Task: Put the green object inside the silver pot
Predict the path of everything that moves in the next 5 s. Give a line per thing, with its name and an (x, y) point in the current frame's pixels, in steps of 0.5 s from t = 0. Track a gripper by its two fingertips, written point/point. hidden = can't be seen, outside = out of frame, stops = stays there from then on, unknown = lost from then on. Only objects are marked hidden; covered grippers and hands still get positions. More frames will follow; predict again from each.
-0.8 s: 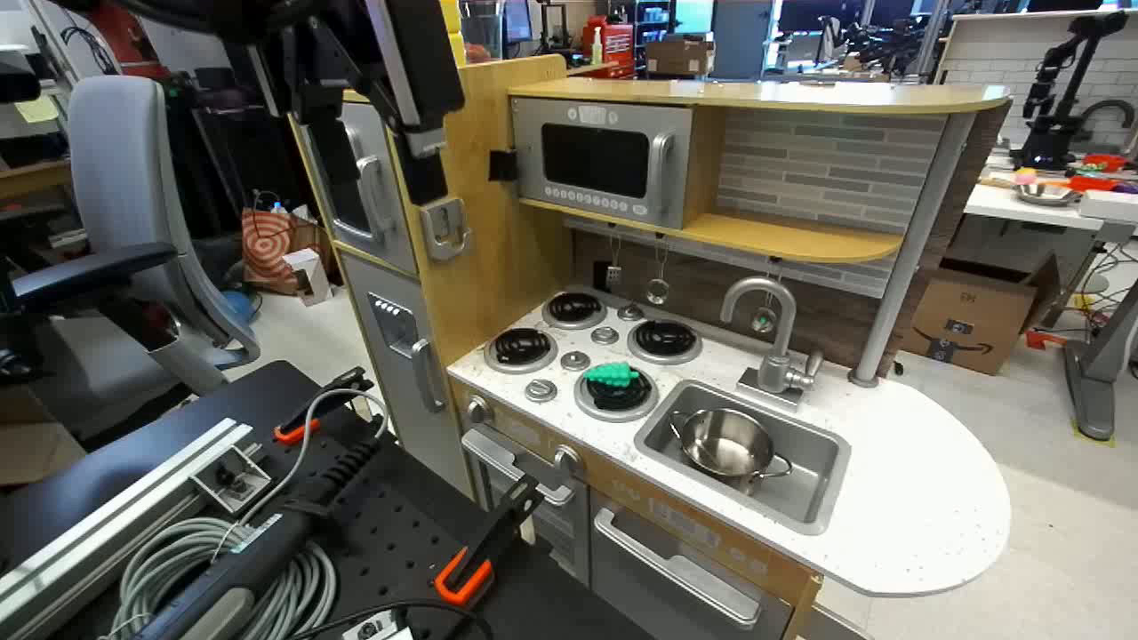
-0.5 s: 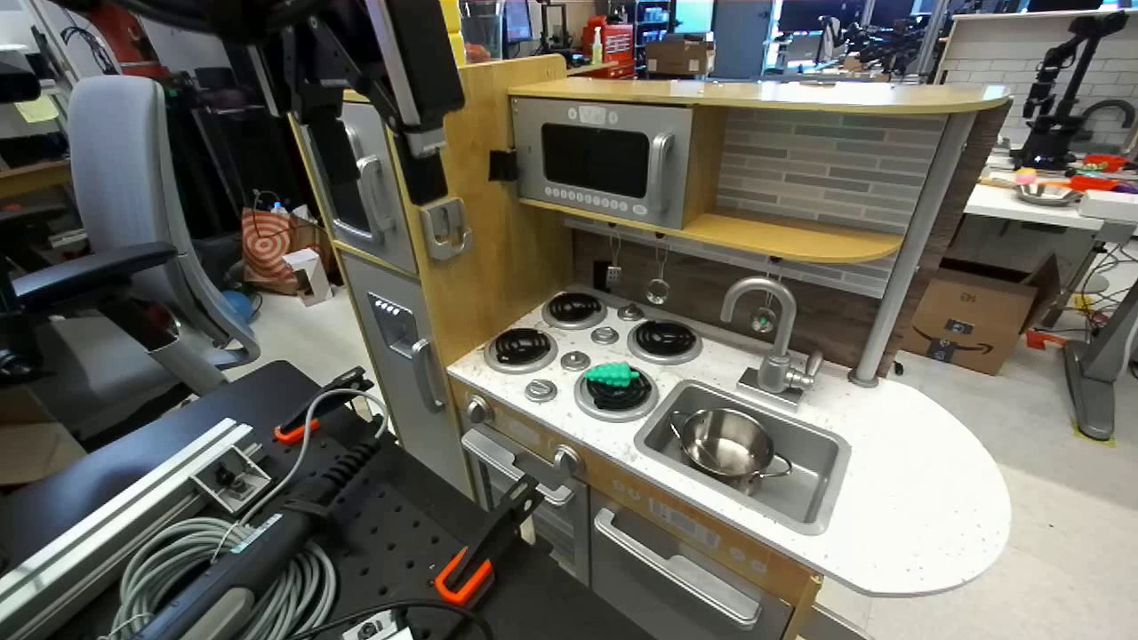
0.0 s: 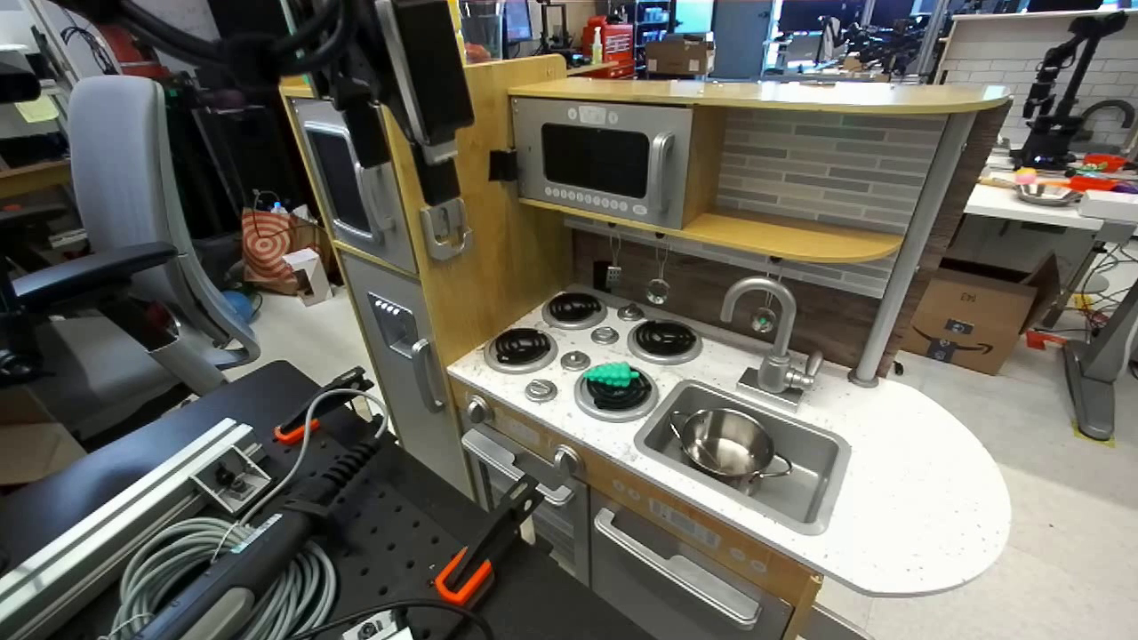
green bumpy toy: (610, 373) (610, 373) (610, 373) (610, 373) (610, 373) (610, 373) (610, 373) (610, 373) (611, 374) (614, 373) (641, 362)
gripper: (445, 199)/(382, 167) (583, 278)/(541, 223) (586, 285)/(556, 226) (582, 331)/(588, 274) (600, 344)/(612, 299) (618, 356)/(626, 315) (621, 370)/(628, 331) (618, 383)/(620, 346) (621, 386)/(620, 350) (630, 391)/(629, 372) (639, 377)/(639, 359)

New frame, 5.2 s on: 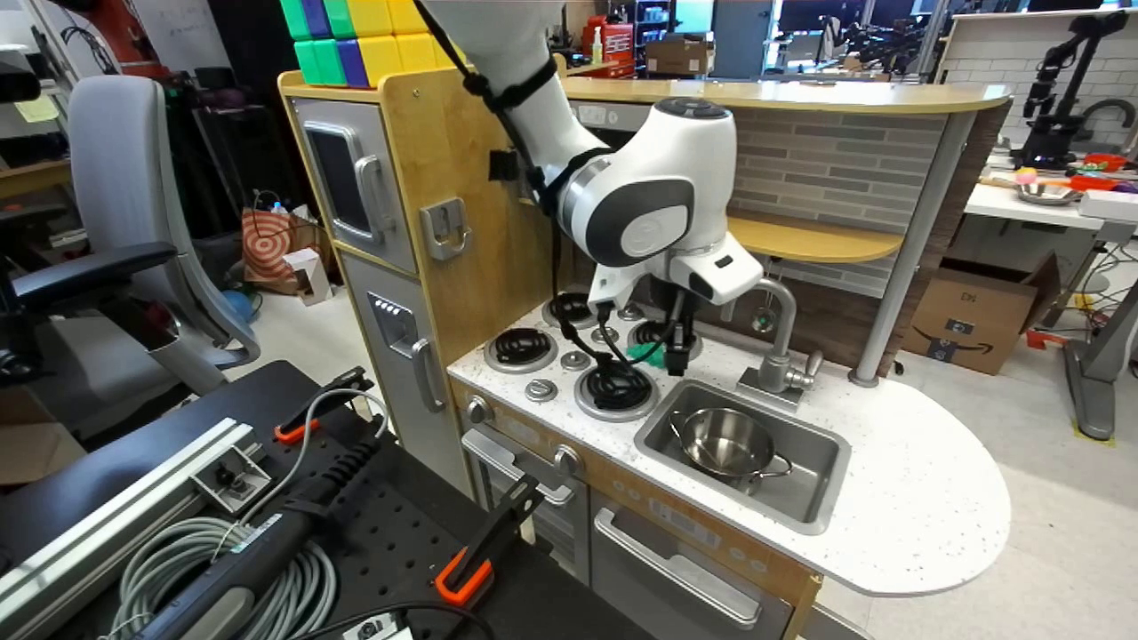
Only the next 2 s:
green bumpy toy: (660, 356) (795, 369) (766, 391) (748, 415) (738, 440)
gripper: (673, 373)/(673, 353) (827, 392)/(827, 367) (788, 407)/(790, 386) (770, 436)/(775, 417) (759, 431)/(764, 413)

